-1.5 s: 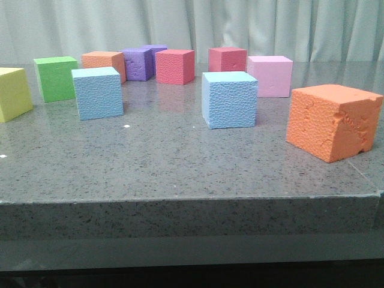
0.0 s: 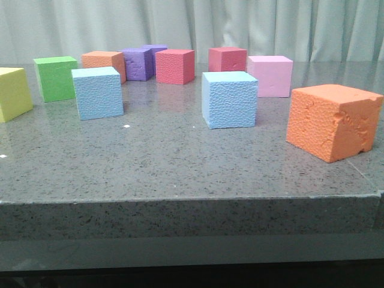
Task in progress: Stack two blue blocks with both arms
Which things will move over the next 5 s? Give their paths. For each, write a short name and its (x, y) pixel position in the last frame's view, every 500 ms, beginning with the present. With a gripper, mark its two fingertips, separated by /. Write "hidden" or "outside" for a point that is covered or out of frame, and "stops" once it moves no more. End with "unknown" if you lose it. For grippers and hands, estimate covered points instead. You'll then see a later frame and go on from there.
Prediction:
robot's right gripper: outside outside outside outside outside outside outside outside (195, 10)/(235, 24) (199, 48)/(238, 57) (189, 59)/(236, 70)

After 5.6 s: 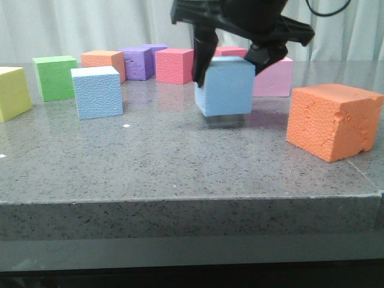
light blue foam block: (225, 86) (162, 114) stops
light blue foam block: (98, 93) (98, 93) (98, 93) (98, 93) (98, 93) (98, 93) (98, 93) (98, 93) (98, 93) (102, 84) (129, 34)
robot's left gripper: outside outside outside outside outside outside outside (76, 6)/(125, 0) (80, 49)/(127, 43) (93, 56)/(124, 52) outside
robot's right gripper: (188, 61)/(225, 69) (118, 79)/(162, 86) (114, 59)/(168, 69) outside outside outside outside stops

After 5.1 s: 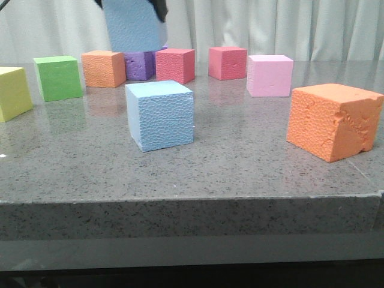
light blue foam block: (134, 23) (130, 28) (149, 59) (147, 61) stops
robot's left gripper: outside outside (144, 13)/(177, 7) (136, 20)/(182, 14) outside outside outside outside outside outside outside

